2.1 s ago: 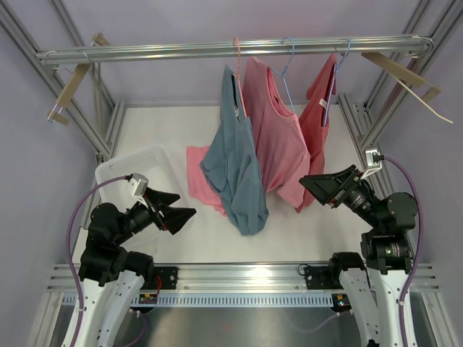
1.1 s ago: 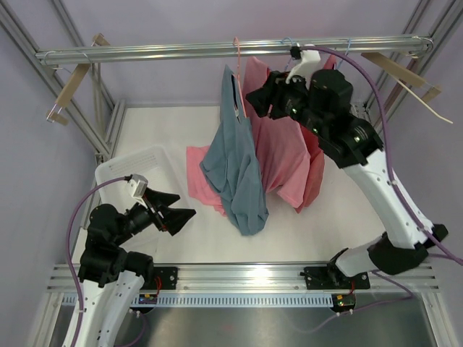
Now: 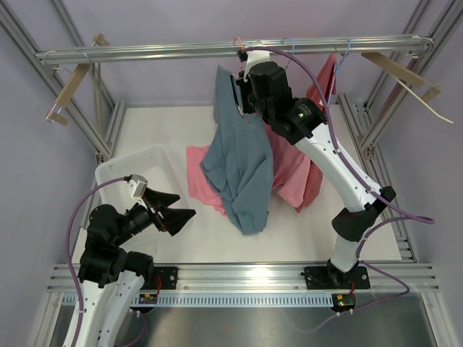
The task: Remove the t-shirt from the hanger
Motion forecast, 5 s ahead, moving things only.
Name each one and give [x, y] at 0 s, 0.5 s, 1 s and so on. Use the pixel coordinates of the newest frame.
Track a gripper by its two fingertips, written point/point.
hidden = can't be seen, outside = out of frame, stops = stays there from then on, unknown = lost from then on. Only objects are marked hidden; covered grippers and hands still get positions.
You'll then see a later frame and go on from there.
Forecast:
blue-grey t-shirt: [239, 160] [236, 152] [239, 155] [240, 162] [240, 162] [241, 158] [238, 156] [237, 156] [244, 159] [233, 172] [223, 164]
pink wire hanger: [240, 93] [237, 86] [254, 106] [253, 108] [251, 104] [252, 106] [248, 102] [254, 107] [301, 147] [297, 173] [313, 185]
robot's left gripper: [180, 196]/[195, 210] [180, 196]/[195, 210] [184, 197]/[198, 209] [211, 197]/[222, 215] [249, 200]/[274, 222] [265, 196]/[268, 198] [269, 220]/[269, 221] [267, 225]/[268, 226] [225, 179]/[226, 179] [214, 142]/[239, 154] [217, 140]/[218, 140]
robot's right gripper: [244, 94]/[244, 94] [240, 86]/[240, 86] [256, 105]/[256, 105] [257, 109]/[257, 109] [252, 108]/[252, 108] [255, 110]/[255, 110] [239, 98]/[239, 98] [243, 94]/[243, 94] [304, 146]/[304, 146] [295, 177]/[295, 177] [313, 185]/[313, 185]

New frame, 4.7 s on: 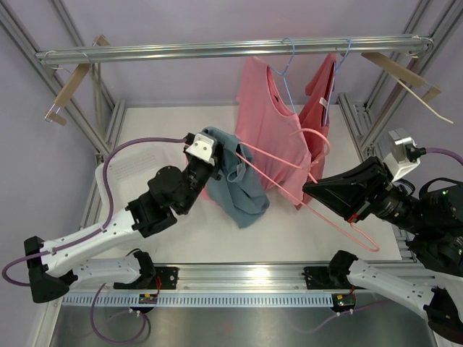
blue-grey t-shirt: [233, 178] [214, 152] [141, 129] [139, 116] [140, 144] [142, 174] [132, 152] [145, 173] [149, 196] [150, 203] [148, 202]
pink wire hanger: [300, 181] [325, 189] [331, 188] [301, 185] [293, 186] [285, 188] [284, 189] [282, 191] [272, 189] [243, 160] [208, 113]
robot's left gripper: [224, 142]/[224, 142] [194, 110]/[195, 111] [108, 51]/[109, 51] [73, 41]/[74, 41] [34, 56]/[35, 56] [110, 127]/[111, 127] [90, 89]/[91, 88] [108, 128]/[109, 128] [129, 180]/[130, 180] [122, 196]/[124, 193] [122, 194]/[141, 176]
robot's right gripper: [302, 183]/[302, 183] [334, 191]/[334, 191] [333, 187]/[333, 187] [303, 183]/[303, 183] [293, 178]/[293, 178] [284, 184]/[284, 184] [283, 188]/[283, 188] [282, 189]/[282, 189] [272, 189]/[272, 189] [236, 159]/[236, 159] [198, 101]/[198, 101]

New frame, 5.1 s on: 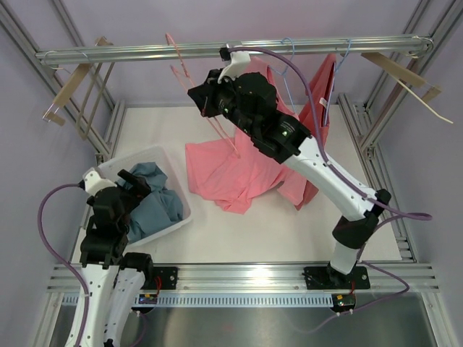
pink t-shirt: [254, 148] [254, 148] [254, 148] [254, 148] [254, 148] [254, 148] [254, 148] [253, 149] [256, 147] [249, 157] [245, 155]
pink wire hanger: [198, 98] [196, 98] [189, 94] [186, 93] [185, 87] [184, 87] [183, 85] [188, 85] [178, 85] [187, 84] [182, 84]
blue wire hanger: [282, 90] [282, 90] [282, 90] [282, 90] [282, 90] [282, 90] [282, 90] [284, 88] [288, 99] [279, 123] [273, 123]
robot's left gripper: [122, 195]/[143, 178] [125, 185]/[149, 177] [151, 180]/[174, 187] [164, 180]/[181, 188] [173, 177]/[188, 185] [216, 194]/[234, 209] [220, 194]/[240, 210] [218, 192]/[237, 208] [221, 195]/[240, 212] [252, 209]/[271, 232] [273, 210]/[282, 219]
robot's right gripper: [191, 91]/[191, 91] [190, 90]/[190, 90] [185, 97]/[189, 96] [238, 108]/[248, 105] [290, 104]/[303, 102] [286, 103]/[291, 102] [286, 100]/[289, 100] [286, 98]/[286, 98] [292, 105]/[292, 105] [279, 138]/[279, 138] [270, 137]/[270, 137]

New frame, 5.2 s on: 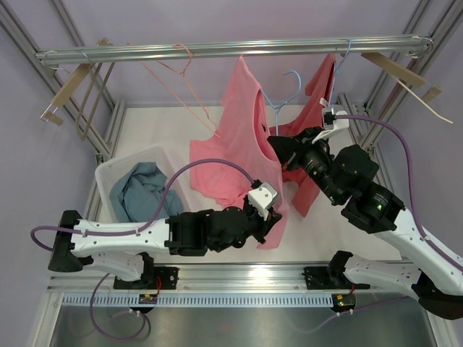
pink t-shirt: [243, 155] [245, 157] [262, 153] [275, 160] [273, 171] [249, 167] [182, 148] [135, 146] [152, 177] [148, 202] [149, 203]
blue wire hanger: [271, 123] [265, 109] [298, 116] [331, 152] [333, 182] [339, 194] [349, 195] [329, 187] [298, 181] [283, 169] [269, 148]
robot's left gripper: [280, 215]/[281, 215] [291, 251]/[291, 251] [274, 250]/[274, 250] [250, 170]/[251, 170] [268, 148]/[273, 152] [253, 143]/[253, 144] [153, 102]/[154, 102] [132, 96]/[133, 96] [126, 143]/[127, 143] [138, 181]/[139, 181] [135, 198]/[135, 197]
robot's right gripper: [271, 136]/[271, 136] [264, 109]/[264, 109] [290, 114]/[290, 114] [350, 167]/[350, 167] [339, 192]/[339, 192] [360, 206]/[360, 206] [366, 208]/[366, 208] [343, 196]/[343, 196] [306, 187]/[306, 187] [290, 173]/[290, 173] [283, 148]/[283, 148]

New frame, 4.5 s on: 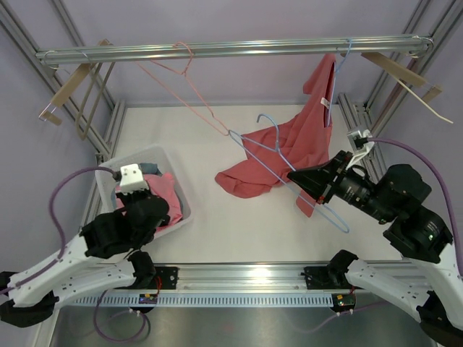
dark red t-shirt: [291, 150] [291, 150] [291, 150] [291, 150] [291, 150] [291, 150] [291, 150] [291, 150] [291, 147] [289, 148] [283, 160]
blue wire hanger: [283, 169] [269, 148] [259, 123] [251, 96] [242, 97] [234, 88] [232, 84] [232, 87] [230, 87] [232, 86] [232, 85]
blue wire hanger: [334, 85] [334, 85] [334, 85] [334, 85] [334, 85] [334, 85] [334, 85] [335, 85] [334, 82] [327, 89] [315, 119]
robot's left gripper: [141, 184]/[142, 184] [134, 198]/[134, 198] [127, 191]/[147, 172] [125, 186]/[145, 169] [128, 166]/[148, 159] [126, 162]/[142, 165] [135, 159]/[150, 163] [144, 162]/[160, 170] [166, 174]/[182, 182] [173, 178]/[188, 186] [185, 169]/[195, 183]
robot's right gripper: [288, 172]/[288, 172] [280, 146]/[280, 146] [261, 116]/[261, 116] [251, 94]/[251, 94] [243, 97]/[243, 97] [244, 113]/[260, 112] [315, 98]/[326, 101] [325, 97]/[333, 99] [331, 93]/[331, 93] [327, 94]/[327, 94] [308, 129]/[308, 129]

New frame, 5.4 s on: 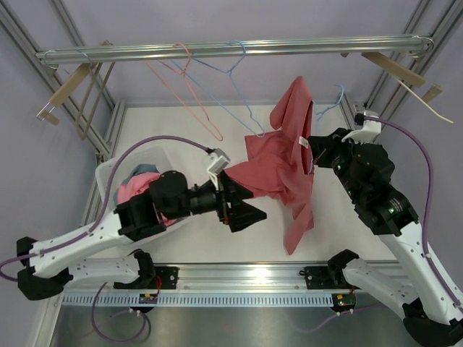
dark red t-shirt: [281, 160] [282, 167] [284, 169] [277, 188] [281, 179] [287, 185] [285, 189] [283, 178] [257, 171] [174, 159] [78, 129]
blue wire hanger: [317, 127] [321, 124] [328, 127] [322, 128] [362, 159] [390, 191] [397, 214] [410, 223] [390, 197] [321, 125] [296, 98]
robot's left gripper: [253, 194]/[266, 214] [296, 200]/[317, 219] [318, 221]/[318, 222] [304, 246]/[304, 247] [293, 223]/[293, 223] [304, 162]/[306, 164] [314, 136]/[315, 136] [304, 124]/[304, 124] [293, 121]/[293, 122] [116, 77]/[117, 77] [42, 29]/[43, 29]
robot's right gripper: [311, 138]/[311, 138] [316, 135]/[316, 135] [321, 137]/[321, 137] [313, 111]/[313, 111] [376, 160]/[376, 160] [402, 199]/[402, 199] [411, 228]/[411, 228] [440, 241]/[440, 241] [395, 186]/[395, 186] [318, 114]/[318, 114] [288, 85]/[288, 85]

